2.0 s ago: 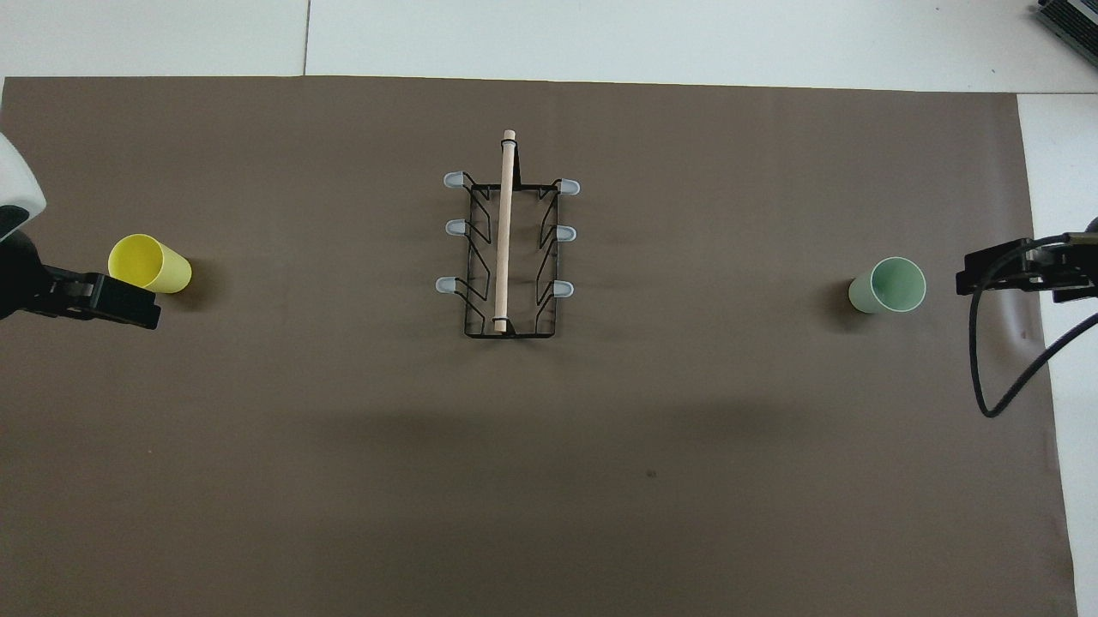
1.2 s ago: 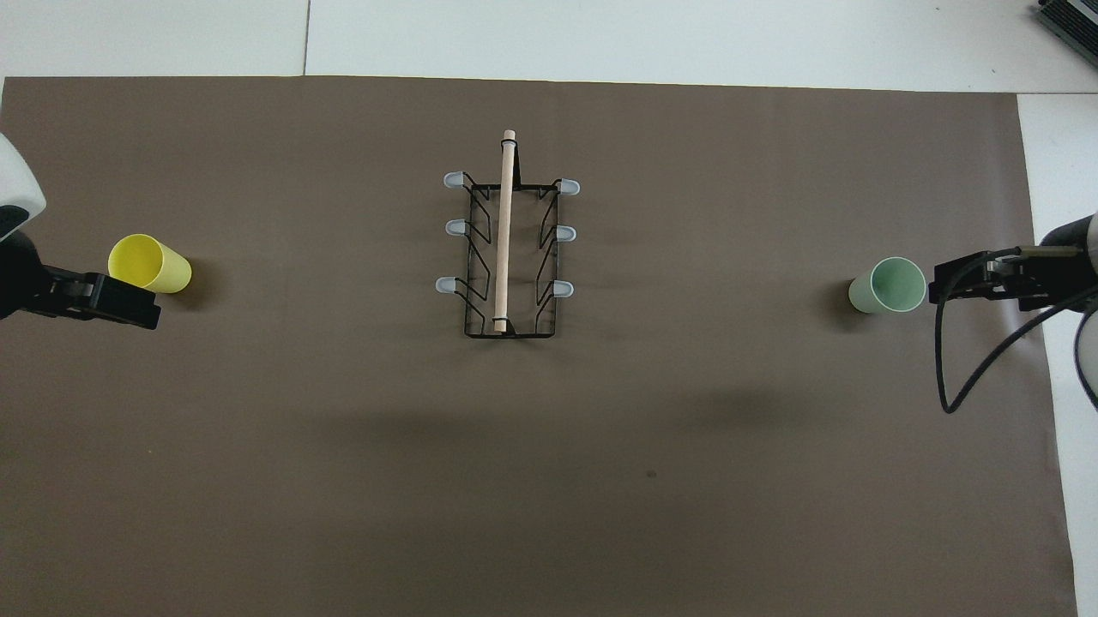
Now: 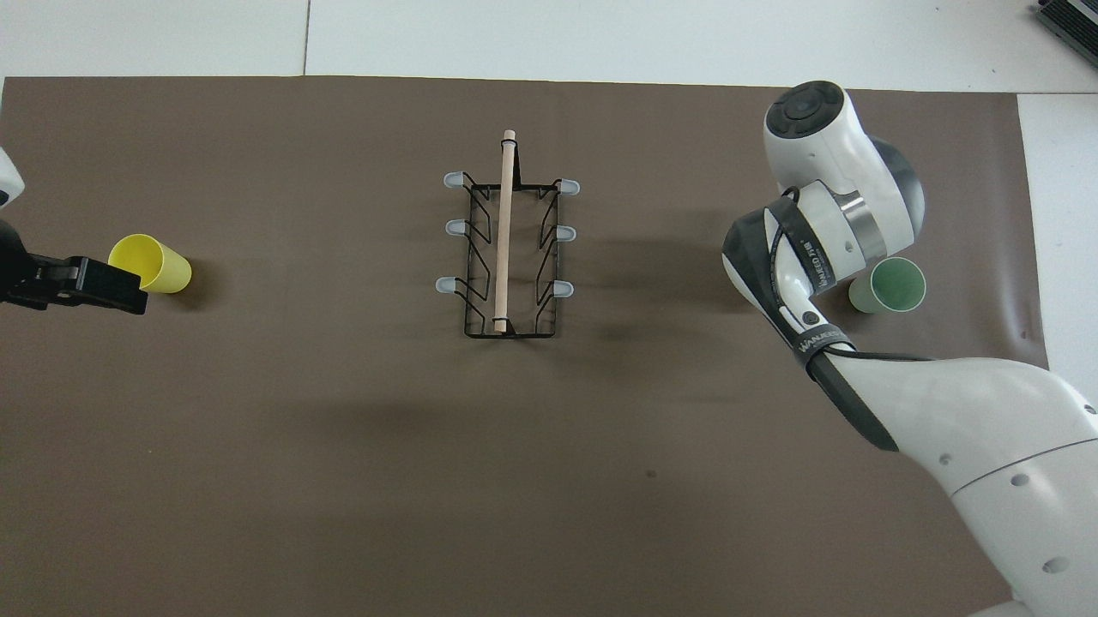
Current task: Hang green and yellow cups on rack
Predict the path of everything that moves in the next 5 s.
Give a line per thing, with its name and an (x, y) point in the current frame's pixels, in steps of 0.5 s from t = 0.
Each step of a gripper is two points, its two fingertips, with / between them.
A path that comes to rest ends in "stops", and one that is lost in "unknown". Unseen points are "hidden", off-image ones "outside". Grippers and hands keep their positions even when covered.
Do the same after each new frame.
yellow cup: (149, 264) (149, 264) (149, 264) (149, 264) (149, 264) (149, 264) (149, 264) (151, 263) (157, 261) (184, 262) (175, 244)
green cup: (887, 286) (887, 286) (887, 286) (888, 286) (895, 281) (901, 274) hidden (790, 214) (760, 185) (755, 172) (707, 193)
robot's left gripper: (135, 302)/(43, 299) (115, 240)/(34, 250) (96, 206)/(28, 238) (97, 194)/(56, 248) (58, 223)/(51, 286) (114, 264)/(113, 322) (127, 255)/(130, 313) (149, 250)/(161, 306) (164, 248)/(176, 303) (189, 241)/(195, 294) (175, 221)/(182, 266)
robot's right gripper: (862, 226)/(818, 272) (871, 249)/(858, 307) (876, 255)/(871, 314) (885, 254)/(884, 313) (890, 264)/(889, 306) (885, 241)/(873, 283) (852, 233)/(828, 274) (791, 204)/(759, 242) (753, 170)/(722, 208) (752, 141)/(720, 180) (711, 162)/(676, 197)

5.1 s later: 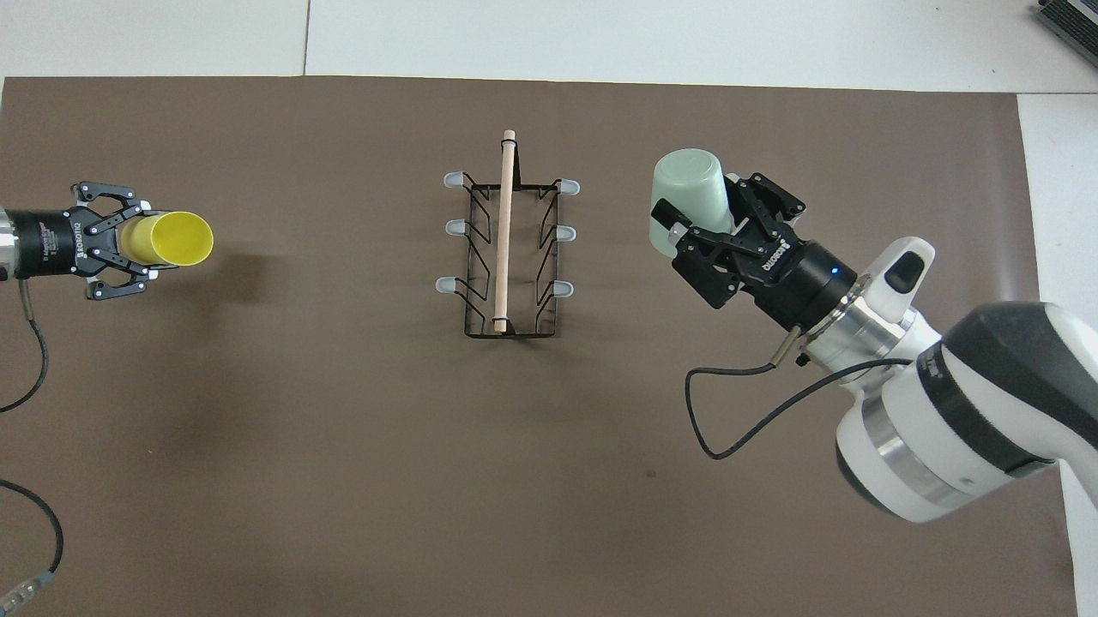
yellow cup: (168, 238) (199, 239) (271, 247) (351, 248) (402, 244) (417, 254) (434, 278) (450, 288) stops
green cup: (690, 201) (621, 230) (575, 249) (555, 264) (556, 269) (561, 271) (559, 283) (557, 290) stops
robot's left gripper: (166, 215)/(172, 261) (198, 204)/(189, 253) (281, 211)/(250, 255) (357, 210)/(311, 240) (408, 198)/(358, 221) (446, 239)/(397, 262) (454, 256)/(407, 278) (467, 251)/(401, 284) (436, 220)/(369, 256) (342, 192)/(266, 218) (240, 228)/(155, 236)
robot's right gripper: (693, 171)/(657, 205) (621, 201)/(583, 236) (583, 218)/(547, 256) (550, 240)/(520, 280) (560, 239)/(530, 279) (562, 243)/(533, 282) (563, 253)/(533, 293) (593, 232)/(549, 284) (719, 197)/(668, 252) (828, 179)/(789, 245) (915, 184)/(888, 254)

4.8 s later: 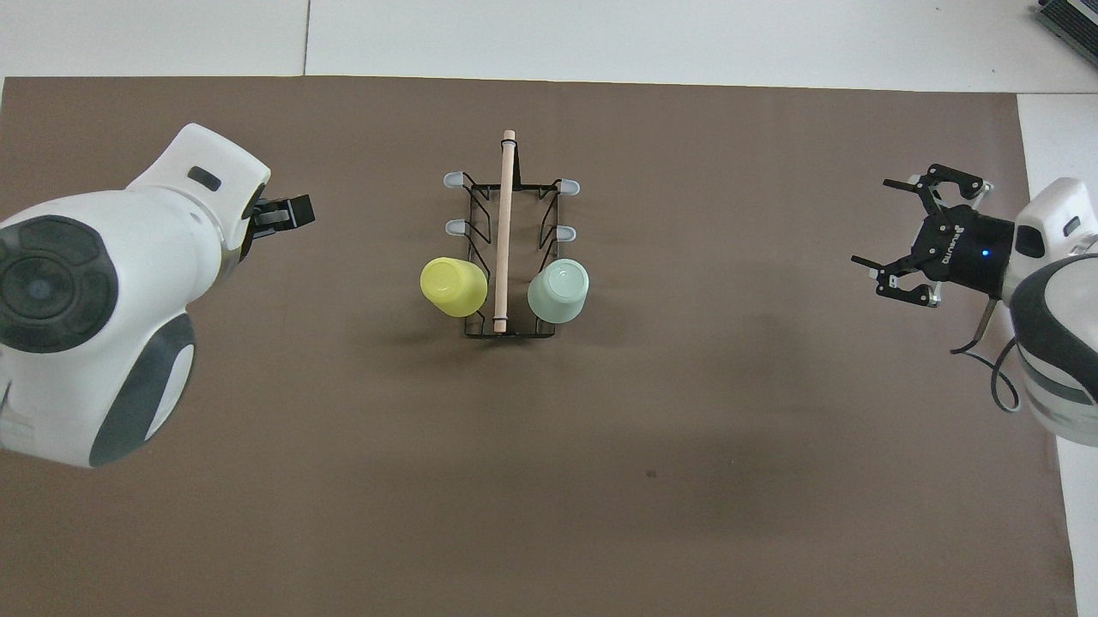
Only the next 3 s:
robot's left gripper: (285, 208)/(202, 224) (174, 248)/(87, 248) (140, 275)/(51, 261) (179, 296)/(93, 277) (165, 297)/(78, 279) (150, 305)/(60, 286) (156, 310)/(68, 291)
robot's right gripper: (887, 186)/(857, 255) (922, 186)/(891, 255) (876, 215)/(827, 268) (897, 239)/(825, 263) (1017, 283)/(929, 284) (1045, 315)/(954, 313) (1045, 321)/(953, 319)

